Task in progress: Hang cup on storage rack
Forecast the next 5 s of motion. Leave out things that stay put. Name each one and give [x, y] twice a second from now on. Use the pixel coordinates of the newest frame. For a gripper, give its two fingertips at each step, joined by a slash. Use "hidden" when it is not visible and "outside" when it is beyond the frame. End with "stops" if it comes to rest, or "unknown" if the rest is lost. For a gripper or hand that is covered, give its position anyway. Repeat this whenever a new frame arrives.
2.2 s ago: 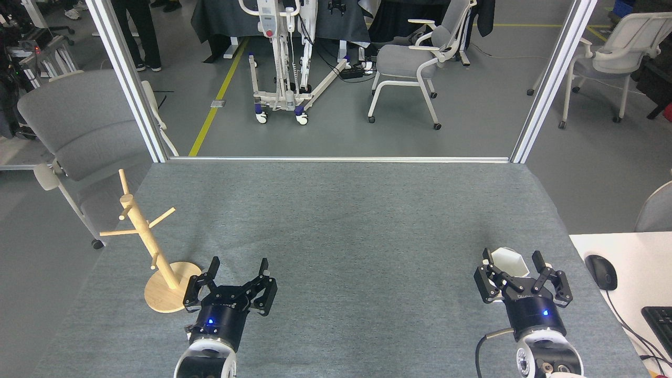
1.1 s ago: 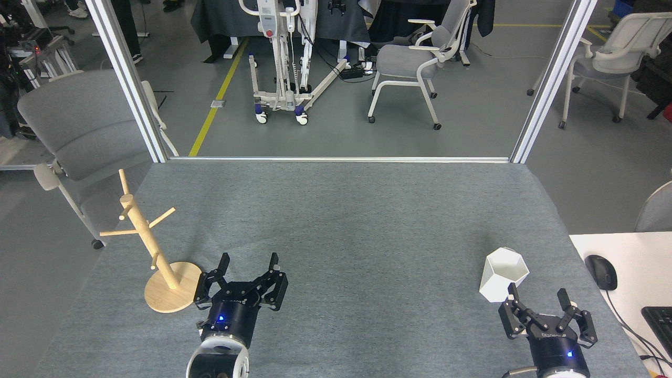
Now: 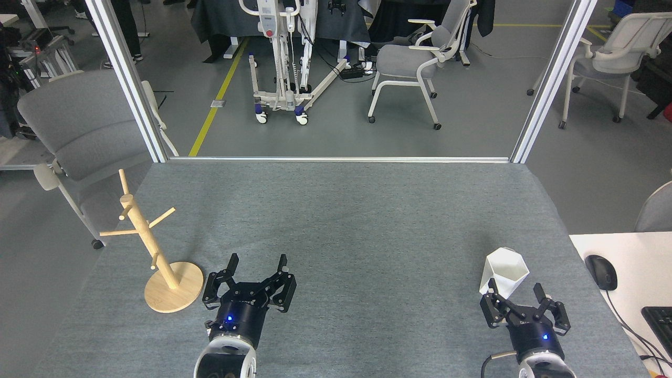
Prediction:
white hexagonal cup: [503, 275] [503, 275] [503, 275] [503, 275] [503, 273] [504, 268] [521, 208] [440, 200] [389, 217] [366, 234] [350, 239]
robot's left gripper: [232, 253]/[276, 252] [233, 250]/[277, 249] [236, 250]/[280, 250] [239, 254]/[282, 253] [239, 254]/[282, 253] [238, 253]/[282, 252] [242, 252]/[286, 253] [345, 261]/[386, 285] [361, 238]/[399, 264] [353, 241]/[390, 264] [331, 243]/[368, 260]
robot's right gripper: [534, 286]/[492, 283] [528, 285]/[487, 283] [525, 278]/[485, 276] [526, 271]/[486, 267] [522, 262]/[483, 259] [507, 257]/[492, 256] [523, 195]/[515, 195] [433, 184]/[425, 183] [381, 212]/[375, 211] [368, 225]/[361, 225] [346, 239]/[340, 239]

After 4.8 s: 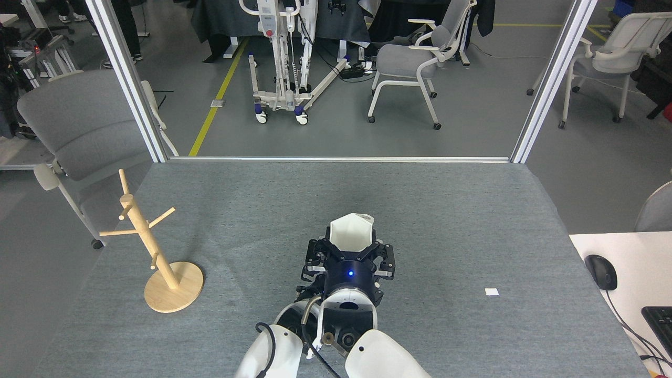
white hexagonal cup: [352, 237] [346, 244] [344, 241] [340, 245] [341, 247] [333, 249] [307, 276] [202, 316] [84, 301] [58, 253] [75, 246]
robot's left gripper: [340, 247]/[377, 266] [328, 245]/[365, 263] [321, 242]/[357, 257] [342, 247]/[342, 247] [342, 251]/[342, 251] [335, 253]/[335, 253] [311, 276]/[311, 276] [205, 315]/[205, 315] [74, 302]/[74, 302] [45, 247]/[45, 247] [61, 250]/[61, 250]
robot's right gripper: [349, 234]/[343, 234] [347, 242]/[341, 242] [347, 241]/[342, 241] [340, 245]/[338, 245] [352, 249]/[326, 248] [365, 238]/[318, 236] [411, 197]/[363, 191] [517, 235]/[472, 232] [526, 260]/[479, 259] [531, 257]/[483, 257] [534, 246]/[485, 246]

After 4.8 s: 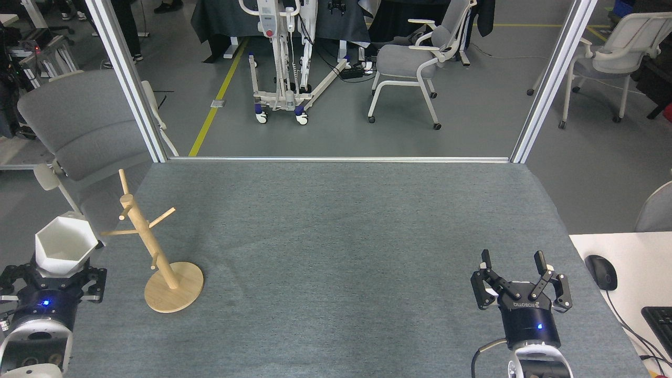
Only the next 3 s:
white hexagonal cup: [66, 245] [87, 247] [102, 252] [115, 255] [124, 258] stops
robot's left gripper: [56, 248]/[56, 248] [76, 249]/[76, 249] [90, 253]/[90, 253] [74, 260]/[126, 268] [79, 279]/[131, 286] [120, 317]/[168, 321] [249, 245]/[292, 253]
robot's right gripper: [534, 253]/[486, 253] [530, 244]/[482, 245] [528, 239]/[480, 240] [526, 230]/[479, 231] [525, 231]/[478, 232] [524, 234]/[477, 234] [520, 243]/[475, 243]

